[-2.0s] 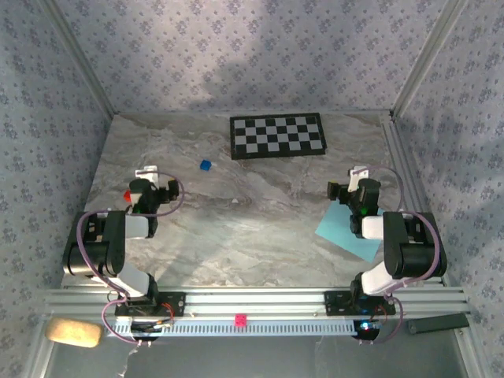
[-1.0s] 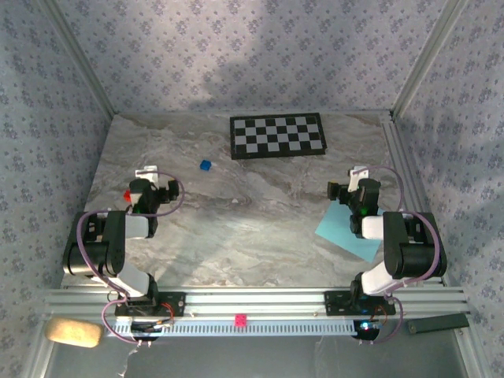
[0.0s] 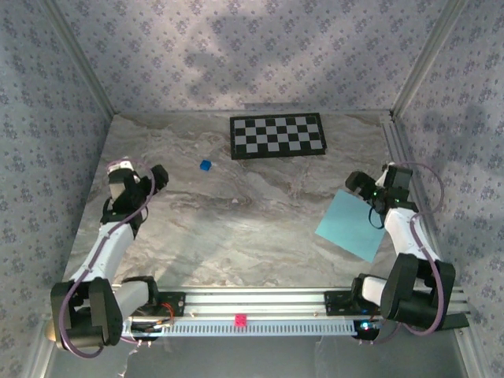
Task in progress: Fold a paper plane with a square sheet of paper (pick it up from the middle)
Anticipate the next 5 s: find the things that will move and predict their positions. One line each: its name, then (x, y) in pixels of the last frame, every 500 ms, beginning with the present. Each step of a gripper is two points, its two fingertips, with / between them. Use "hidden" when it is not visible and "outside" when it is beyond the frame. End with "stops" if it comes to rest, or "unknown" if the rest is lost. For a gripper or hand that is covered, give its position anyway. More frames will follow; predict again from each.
light blue square paper sheet: (354, 224) (354, 224) (338, 219) (315, 216) (290, 213) (265, 211) (255, 212) (245, 214) stops
robot's left gripper: (136, 183)/(159, 169) (182, 199)/(203, 189) (181, 200)/(204, 191) (172, 197)/(195, 187) (173, 199)/(196, 190) (180, 202)/(203, 193) (183, 200)/(204, 191) (202, 198)/(222, 191) (231, 202)/(252, 202) (230, 209)/(253, 210) (230, 212)/(253, 213)
robot's right gripper: (351, 180)/(372, 195) (341, 203)/(357, 220) (328, 202)/(345, 217) (273, 198)/(291, 208) (251, 196)/(270, 203) (266, 195)/(283, 202) (252, 203)/(268, 211) (251, 190)/(269, 198) (295, 183)/(318, 195) (299, 188)/(320, 199) (293, 193)/(315, 203)

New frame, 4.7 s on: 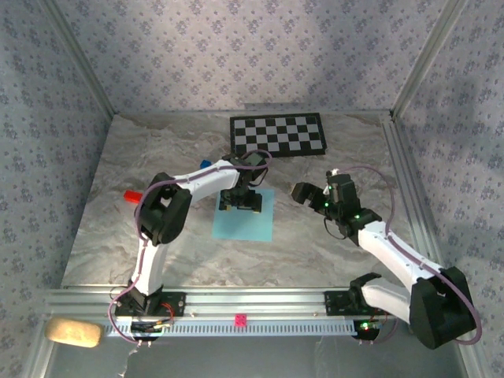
light blue square paper sheet: (243, 214) (243, 214) (243, 214) (243, 214) (244, 214) (247, 213) (247, 213) (247, 215) (252, 209) (258, 201) (265, 200)
robot's left gripper: (230, 210)/(253, 211) (230, 213)/(253, 214) (230, 213)/(253, 214) (231, 213)/(254, 214) (230, 213)/(254, 213) (232, 212)/(256, 213) (233, 212)/(255, 213) (236, 213)/(249, 213) (241, 203)/(252, 203) (248, 197)/(257, 194) (256, 201)/(264, 196)

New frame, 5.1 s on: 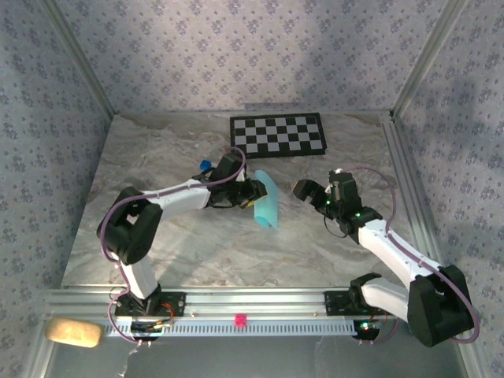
light blue square paper sheet: (266, 200) (269, 202) (266, 204) (265, 204) (263, 206) (257, 207) (254, 208) stops
robot's left gripper: (258, 200)/(266, 195) (259, 202)/(267, 196) (256, 207)/(264, 201) (255, 207)/(262, 201) (248, 211)/(259, 204) (241, 205)/(252, 199) (238, 210)/(249, 204) (235, 210)/(246, 204) (235, 210)/(246, 203) (235, 210)/(248, 202) (234, 203)/(245, 195)
robot's right gripper: (297, 188)/(317, 200) (296, 188)/(316, 201) (293, 189)/(311, 201) (289, 190)/(307, 202) (287, 191)/(304, 204) (282, 191)/(299, 203) (272, 193)/(287, 203) (261, 202)/(270, 207) (257, 209)/(262, 211) (260, 215)/(263, 217) (259, 214)/(261, 216)

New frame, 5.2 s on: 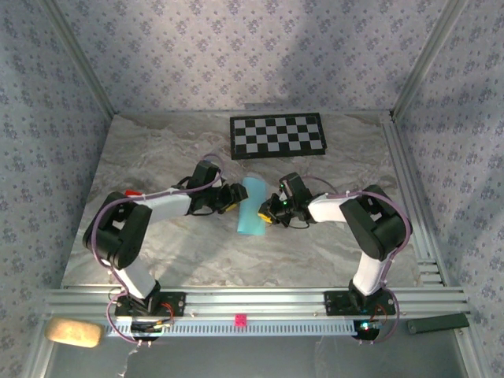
robot's right gripper: (259, 214)/(261, 216) (259, 214)/(261, 216) (260, 205)/(267, 210) (283, 193)/(290, 200) (283, 196)/(290, 202) (285, 200)/(292, 206) (285, 200)/(292, 206) (284, 200)/(292, 207) (283, 202)/(291, 208) stops

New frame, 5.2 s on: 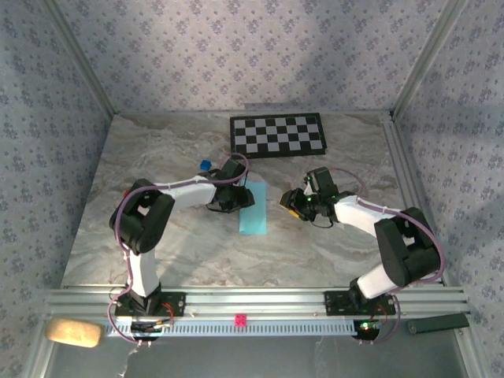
light blue square paper sheet: (253, 208) (253, 208) (253, 208) (253, 208) (253, 208) (253, 208) (253, 208) (254, 209) (261, 213) (265, 214) (265, 215)
robot's left gripper: (239, 207)/(249, 204) (239, 207)/(249, 204) (239, 207)/(249, 204) (239, 208)/(249, 205) (239, 208)/(249, 205) (239, 208)/(249, 205) (239, 208)/(249, 205) (239, 208)/(250, 204) (237, 207)/(245, 203) (258, 203)/(258, 203) (255, 212)/(255, 212)
robot's right gripper: (281, 204)/(290, 210) (280, 204)/(288, 210) (276, 205)/(284, 211) (276, 206)/(284, 211) (269, 205)/(273, 208) (269, 209)/(269, 209) (260, 204)/(260, 204) (259, 208)/(259, 208) (266, 213)/(267, 213) stops

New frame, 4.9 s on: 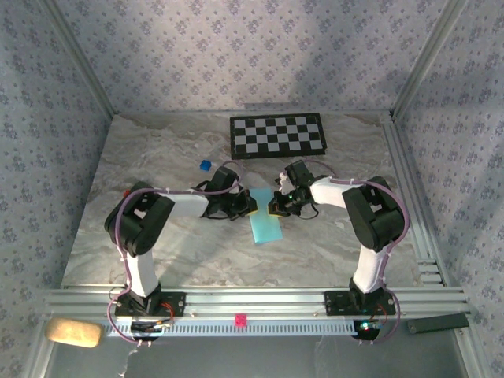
robot's left gripper: (257, 209)/(257, 209) (254, 213)/(254, 213) (259, 213)/(259, 213) (255, 220)/(255, 220) (257, 219)/(257, 219) (256, 227)/(256, 227) (257, 226)/(257, 226) (257, 233)/(257, 233) (248, 241)/(248, 241) (258, 226)/(259, 225) (257, 238)/(257, 238)

